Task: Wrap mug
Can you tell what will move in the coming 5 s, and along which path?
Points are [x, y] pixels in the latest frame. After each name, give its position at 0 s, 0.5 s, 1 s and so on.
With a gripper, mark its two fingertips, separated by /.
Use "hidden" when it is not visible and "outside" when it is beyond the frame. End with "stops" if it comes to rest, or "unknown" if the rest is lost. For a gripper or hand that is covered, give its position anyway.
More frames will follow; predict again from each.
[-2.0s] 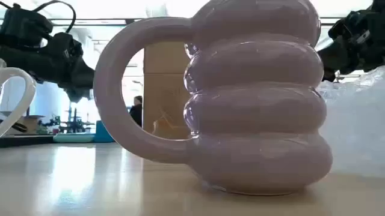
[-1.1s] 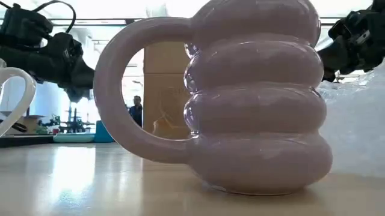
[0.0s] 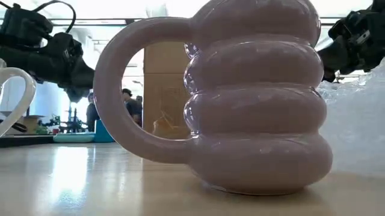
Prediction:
bubble wrap sheet: [337, 117] [337, 117] [337, 117] [337, 117] [337, 117] [337, 117] [337, 117] [337, 116] [323, 84] [301, 80] [291, 76]
left gripper: [114, 84]/[103, 97] [114, 84]/[103, 97] [116, 76]/[105, 90] [122, 53]/[113, 67] [125, 52]/[122, 64] [128, 51]/[132, 61] [129, 50]/[135, 60] [129, 50]/[134, 60] [145, 26]/[135, 40] [154, 22]/[143, 35] [170, 26]/[163, 42]
right gripper: [296, 67]/[306, 80] [296, 67]/[306, 80] [295, 66]/[305, 80] [295, 61]/[304, 75] [308, 60]/[307, 66] [320, 59]/[309, 57] [335, 69]/[323, 65] [350, 85]/[343, 82] outside outside [202, 27]/[211, 30]

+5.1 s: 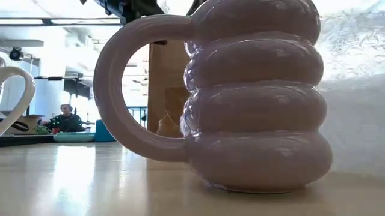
bubble wrap sheet: [289, 75] [282, 73] [278, 73] [268, 71] [238, 72] [224, 81] [214, 92] [204, 101] [195, 107] [189, 120] [186, 128]
cardboard box: [205, 89] [206, 89] [215, 88] stops
left gripper: [173, 27]/[167, 43] [158, 25]/[150, 36] [173, 42]/[154, 50] [148, 26]/[140, 35] [95, 37]/[78, 43] [69, 58]/[55, 62] [49, 82]/[41, 85] [58, 78]/[54, 84] [93, 51]/[91, 64] [67, 99]/[60, 104] [59, 118]/[48, 118]
right gripper: [202, 27]/[211, 30] [192, 27]/[202, 30] [186, 27]/[202, 31] [241, 33]/[256, 36] [306, 65]/[316, 64] [322, 76]/[332, 75] [326, 83]/[337, 83] [333, 70]/[333, 63] [348, 46]/[326, 27] [371, 94]/[362, 90] [373, 90]/[380, 95]

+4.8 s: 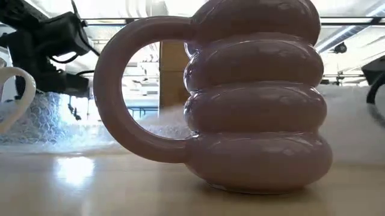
pink ribbed mug: [229, 95] [229, 95] [229, 95] [224, 96] [201, 100] [178, 105] [173, 111] stops
bubble wrap sheet: [186, 127] [186, 130] [186, 131] [186, 131] [186, 131] [186, 132] [186, 134] [186, 134] [187, 133] [189, 124] [192, 116]
left gripper: [51, 127]/[41, 128] [72, 103]/[59, 101] [91, 82]/[81, 83] [103, 73]/[94, 75] [103, 74]/[92, 75] [103, 75]/[91, 74] [104, 74]/[91, 74] [104, 77]/[92, 76] [109, 85]/[96, 82] [115, 89]/[102, 87] [120, 94]/[108, 91]
right gripper: [384, 123]/[384, 127] [355, 42]/[374, 46] outside outside outside [194, 85]/[200, 83] [208, 80]/[213, 72] [265, 48]/[257, 18] outside outside [343, 35]/[351, 40]

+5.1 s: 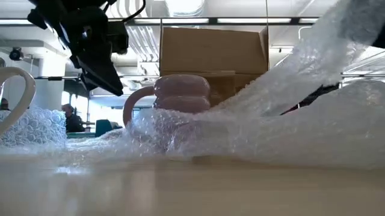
pink ribbed mug: [173, 112] [173, 112] [173, 112] [176, 111] [181, 111] [183, 110] stops
bubble wrap sheet: [192, 114] [176, 114] [156, 115] [150, 119] [151, 118] [152, 118] [151, 118] [150, 119] stops
left gripper: [122, 95]/[109, 92] [125, 91]/[112, 88] [140, 76]/[126, 77] [156, 82]/[144, 91] [164, 83]/[153, 94] [165, 83]/[154, 94] [168, 81]/[156, 93] [171, 79]/[159, 92] [173, 78]/[161, 91] [173, 78]/[161, 91] [178, 67]/[163, 84]
right gripper: [343, 35]/[351, 40] [272, 45]/[282, 49] [202, 34]/[211, 38] [185, 66]/[196, 68] [193, 62]/[203, 64] [236, 85]/[235, 80] [233, 86]/[233, 82] [217, 79]/[223, 77] [202, 70]/[212, 71] [189, 56]/[200, 60] [203, 76]/[212, 76]

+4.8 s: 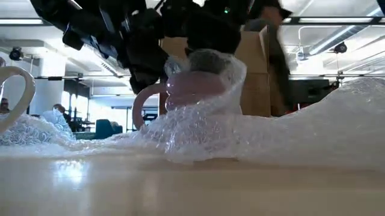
left gripper: [176, 68]/[160, 84] [181, 65]/[167, 84] [182, 64]/[168, 84] [184, 64]/[168, 82] [184, 65]/[168, 83] [183, 66]/[169, 84] [184, 66]/[169, 84] [184, 66]/[169, 84] [166, 72]/[155, 83] [121, 85]/[121, 79] [77, 99]/[87, 76]
right gripper: [202, 76]/[212, 76] [203, 78]/[212, 78] [189, 62]/[197, 63] [201, 78]/[210, 78] [205, 67]/[213, 67] [203, 56]/[210, 56] [196, 58]/[204, 58] [195, 64]/[204, 64] [207, 67]/[215, 67] [225, 57]/[231, 56] [243, 47]/[247, 46]

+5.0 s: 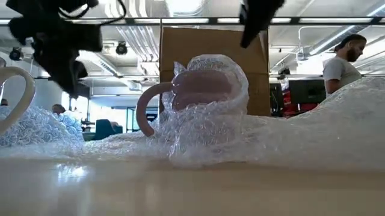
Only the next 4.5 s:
bubble wrap sheet: [153, 123] [153, 117] [153, 111] [158, 108] [163, 107] [166, 106] stops
left gripper: [77, 99]/[87, 76] [86, 89]/[94, 75] [94, 79]/[102, 75] [130, 69]/[132, 69] [173, 60]/[168, 62] [197, 55]/[189, 58] [193, 57]/[186, 59] [190, 58]/[183, 61] stops
right gripper: [243, 47]/[247, 46] [245, 71]/[249, 67] [247, 94]/[252, 88] [236, 80]/[252, 77] [222, 58]/[251, 58] [212, 47]/[249, 50] [209, 52]/[245, 58] [206, 58]/[241, 65] [205, 60]/[240, 69] [205, 61]/[240, 69]

